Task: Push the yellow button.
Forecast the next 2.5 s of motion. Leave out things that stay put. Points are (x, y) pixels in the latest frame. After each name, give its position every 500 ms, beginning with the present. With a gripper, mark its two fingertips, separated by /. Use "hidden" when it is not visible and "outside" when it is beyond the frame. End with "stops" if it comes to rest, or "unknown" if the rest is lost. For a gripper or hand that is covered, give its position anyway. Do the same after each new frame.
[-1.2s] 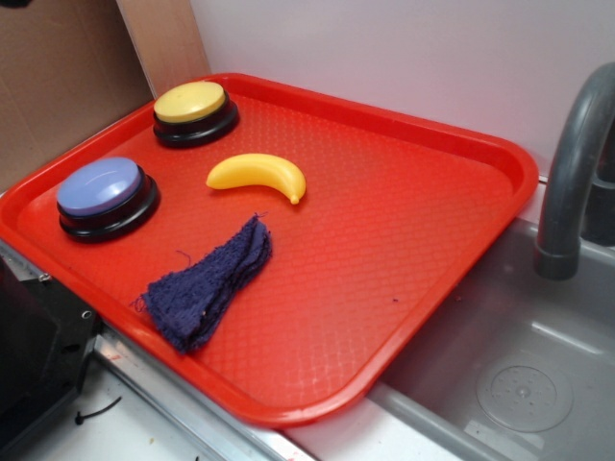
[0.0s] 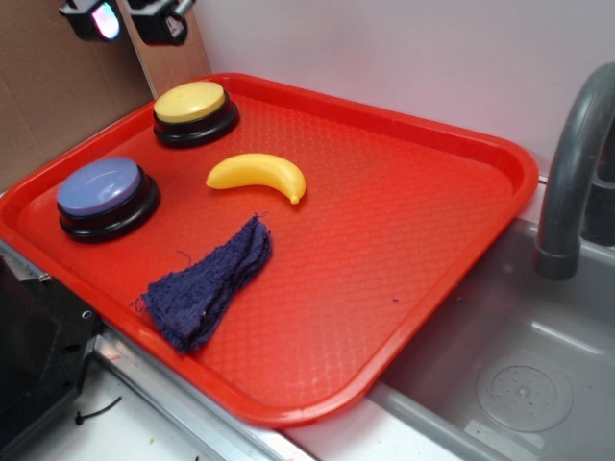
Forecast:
robot's right gripper: (117, 39)/(172, 42) (148, 79)/(199, 84) (159, 88)/(208, 94) (162, 92)/(211, 100) (147, 64)/(198, 73) (141, 46)/(191, 55)

